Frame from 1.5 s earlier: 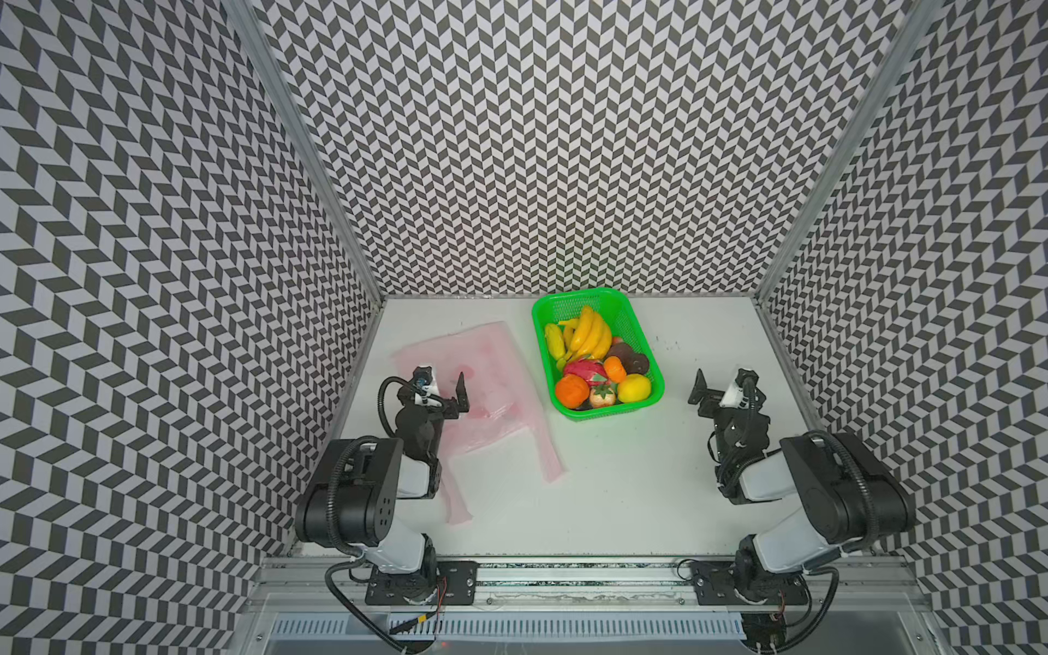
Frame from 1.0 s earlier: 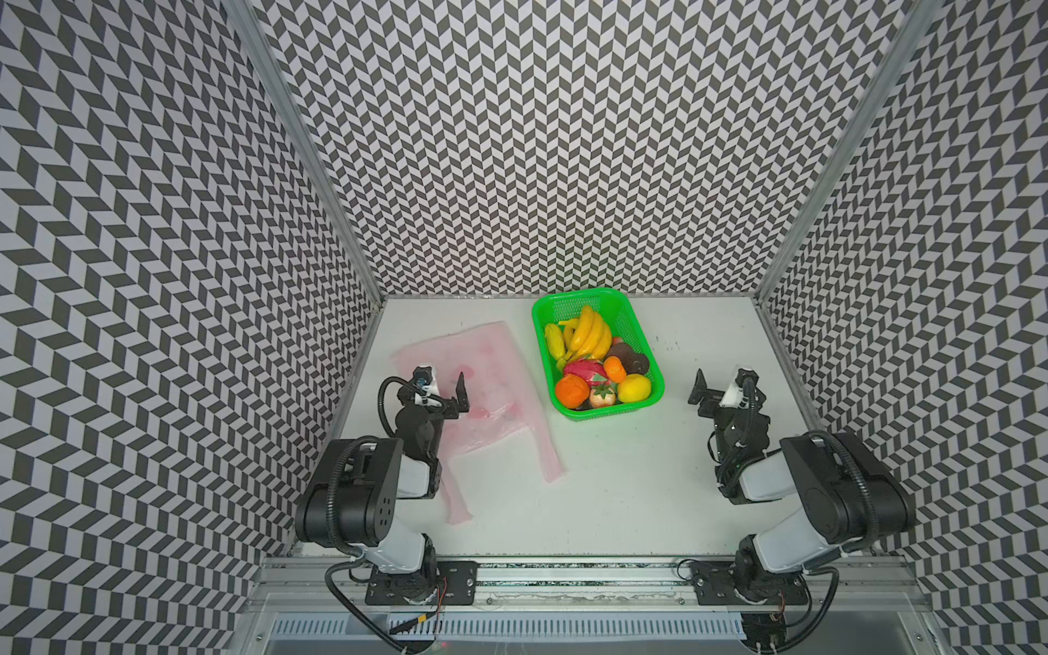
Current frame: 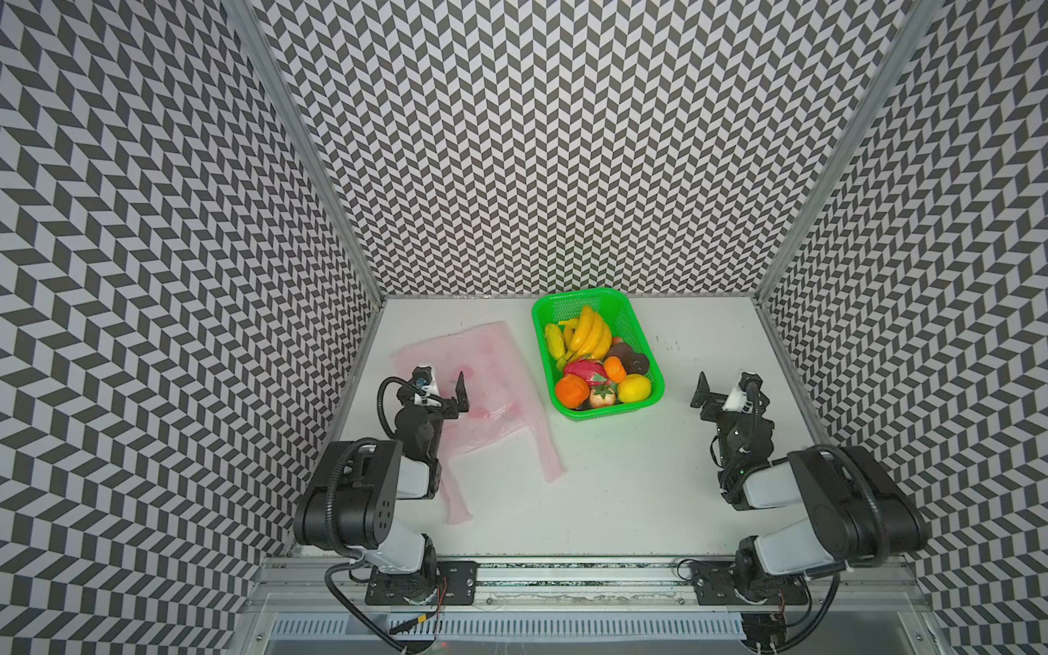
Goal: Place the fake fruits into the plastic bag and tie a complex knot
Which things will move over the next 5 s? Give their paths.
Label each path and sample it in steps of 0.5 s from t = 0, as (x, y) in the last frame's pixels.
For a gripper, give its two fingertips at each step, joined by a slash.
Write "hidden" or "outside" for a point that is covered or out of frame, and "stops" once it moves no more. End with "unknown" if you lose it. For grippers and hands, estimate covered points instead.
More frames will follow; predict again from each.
pink plastic bag: (472, 395) (472, 395) (472, 395) (472, 395) (472, 395) (472, 395) (469, 398) (495, 398) (508, 402) stops
robot's left gripper: (420, 374)/(461, 374) (400, 329)/(446, 326) (414, 321)/(463, 332) (422, 354)/(470, 374) (418, 361)/(467, 379) (417, 361)/(466, 380) (414, 358)/(463, 378) (434, 359)/(478, 385) (482, 385)/(516, 406) (513, 405)/(550, 420) (505, 399)/(537, 406)
robot's right gripper: (704, 374)/(747, 381) (709, 330)/(754, 332) (630, 366)/(660, 350) (562, 459)/(585, 436) (539, 487)/(565, 464) (541, 473)/(555, 462) (539, 447)/(540, 446) (558, 384)/(559, 383) (564, 373)/(565, 373) stops

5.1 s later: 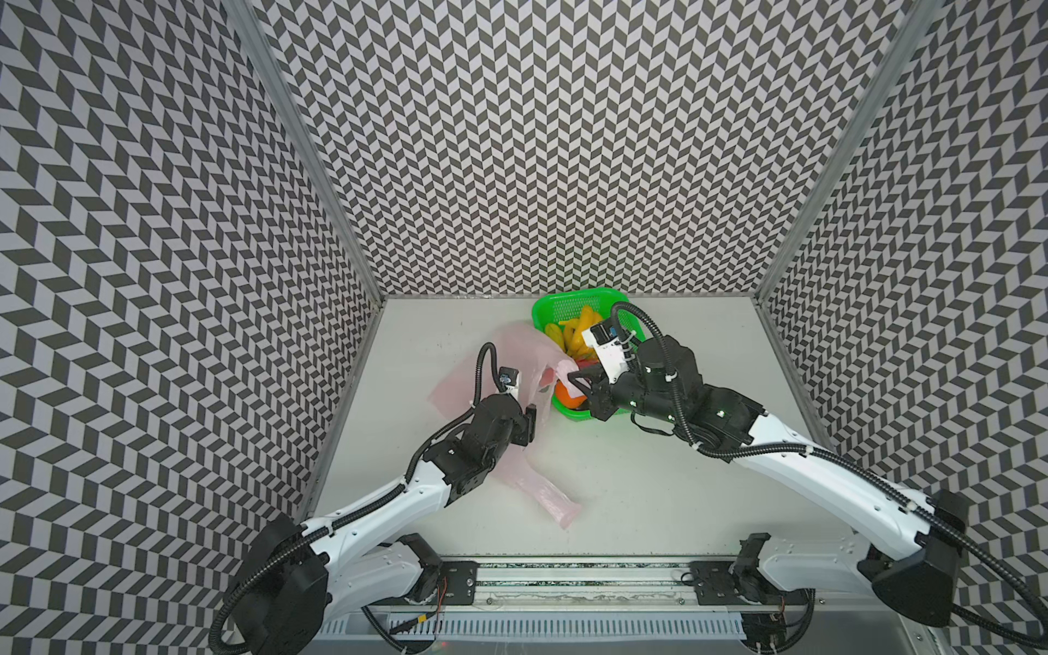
robot's left gripper: (506, 399)/(535, 405) (513, 383)/(517, 384) (512, 359)/(513, 360) (519, 365)/(520, 365) (526, 364)/(528, 364) (529, 356)/(530, 356) (502, 334)/(503, 335) (504, 352)/(505, 352) (515, 350)/(516, 350) (515, 342)/(517, 342) (517, 339)/(518, 339)
robot's right gripper: (568, 376)/(569, 376) (580, 366)/(580, 365) (591, 334)/(604, 327) (618, 356)/(649, 334) (612, 427)/(636, 399) (582, 380)/(597, 365) (597, 358)/(598, 357) (591, 356)/(594, 353) (608, 369)/(634, 351) (629, 367)/(657, 356) (599, 368)/(628, 359)

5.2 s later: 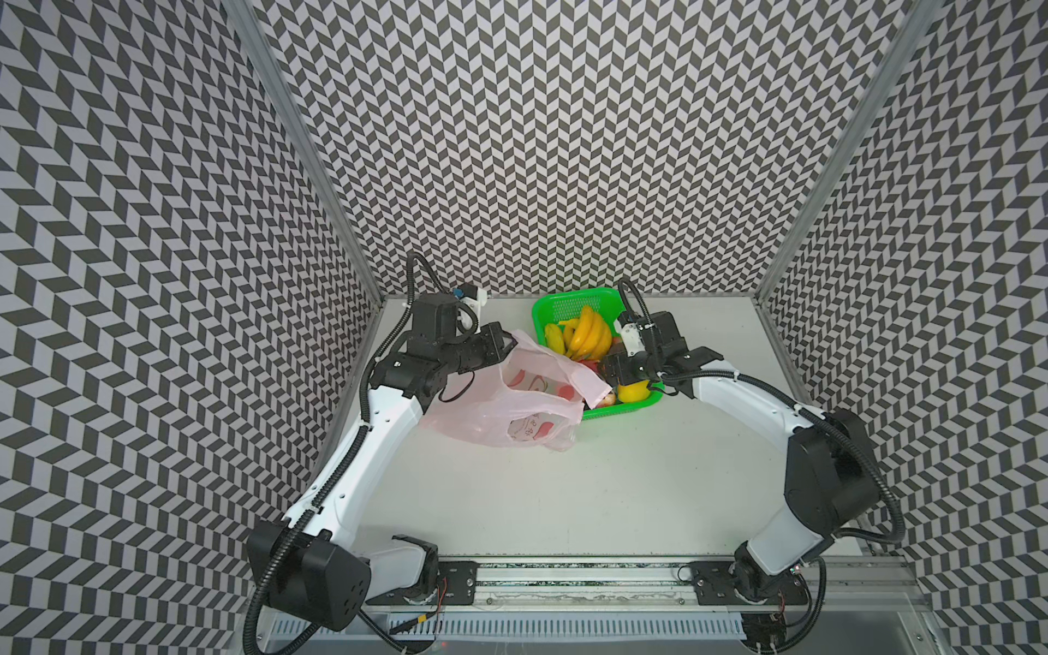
small orange fruit: (614, 370) (614, 370) (617, 364) (634, 382) (609, 426) (583, 424) (557, 373) hidden hidden hidden hidden
robot's right gripper: (598, 368)/(628, 359) (601, 374)/(621, 368) (609, 369)/(623, 364) (625, 386)/(638, 380) (599, 431)/(608, 423) (567, 422)/(575, 413) (550, 377)/(560, 369) (548, 377)/(564, 364) (548, 381)/(565, 366) (557, 386)/(578, 367) (579, 414)/(605, 390)

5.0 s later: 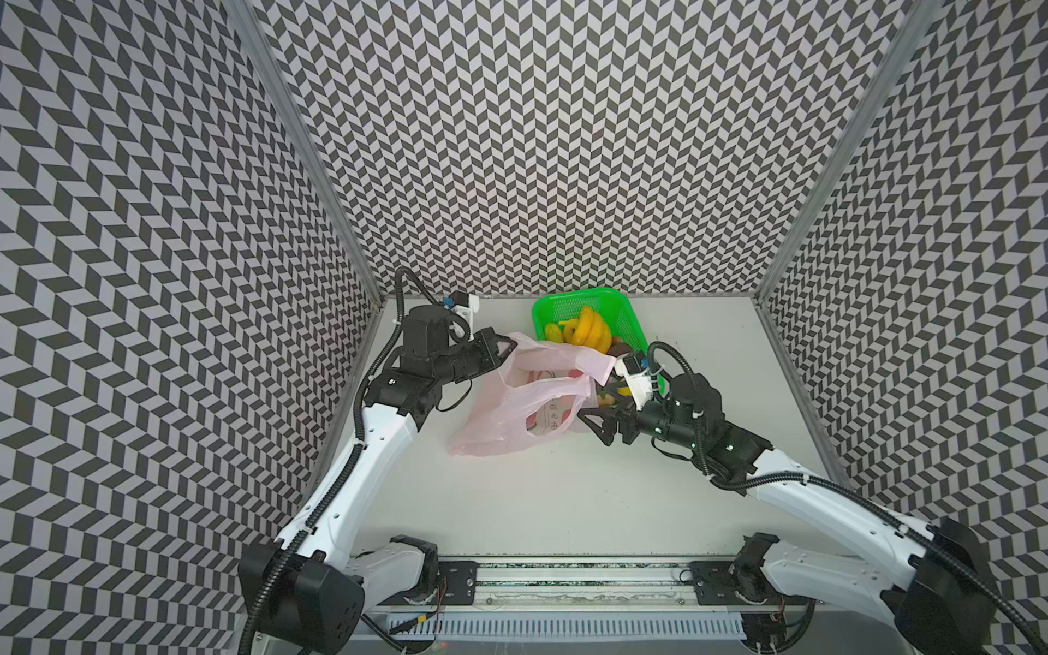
peach with green leaves: (603, 395) (603, 395) (603, 395) hidden hidden hidden hidden (620, 381) (624, 392) (601, 406) (579, 403)
robot's right gripper: (578, 412)/(603, 388) (606, 415)/(637, 396) (605, 396)/(637, 383) (592, 399)/(621, 390) (588, 404)/(613, 395) (591, 399)/(608, 394) (594, 385)/(612, 379) (609, 376)/(627, 370) (615, 396)/(631, 388) (584, 408)/(595, 396) (565, 395)/(577, 384)

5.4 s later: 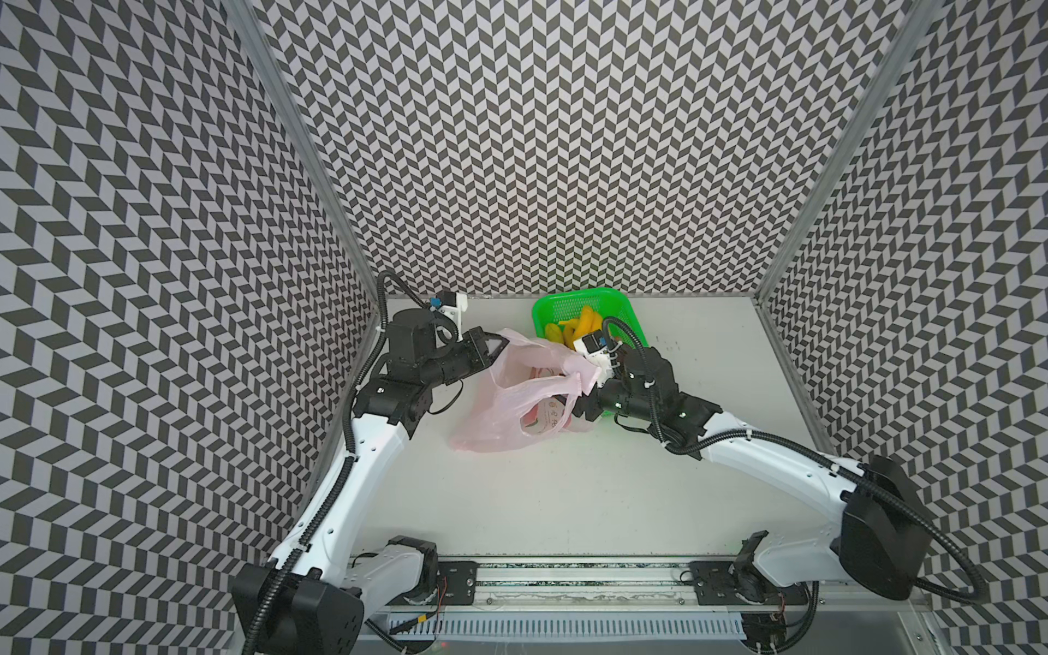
robot's right gripper: (550, 388)/(563, 377) (545, 395)/(563, 381) (545, 395)/(565, 379) (548, 396)/(568, 379) (578, 415)/(602, 394) (610, 402)/(638, 388) (589, 394)/(612, 393) (578, 392)/(599, 395) (563, 389)/(583, 393) (560, 385)/(577, 388) (568, 385)/(585, 386)

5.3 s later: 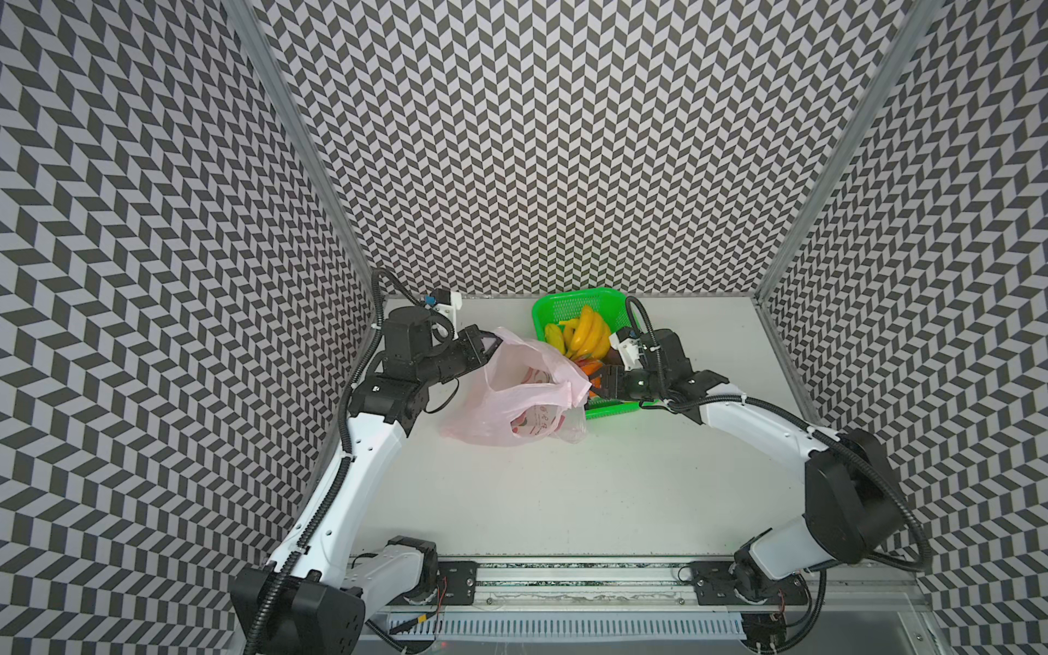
large orange: (591, 378) (608, 376) (595, 416) (568, 407) (559, 378) (572, 377) hidden hidden hidden hidden hidden
robot's left gripper: (500, 337)/(501, 336) (503, 337)/(503, 337) (507, 338)/(508, 337) (511, 339)/(512, 339) (520, 339)/(521, 339) (525, 338)/(526, 337) (525, 338)/(526, 337) (524, 335)/(525, 335) (517, 333)/(518, 332) (502, 327)/(503, 327) (489, 325)/(490, 324)
robot's right gripper: (584, 382)/(601, 383) (601, 378)/(616, 377) (591, 420)/(604, 417) (560, 417)/(572, 413) (556, 375)/(570, 372) (558, 375)/(575, 370) (557, 378)/(577, 372) (558, 379)/(579, 372) (569, 397)/(591, 388) (593, 413)/(620, 398) (614, 391)/(648, 377)

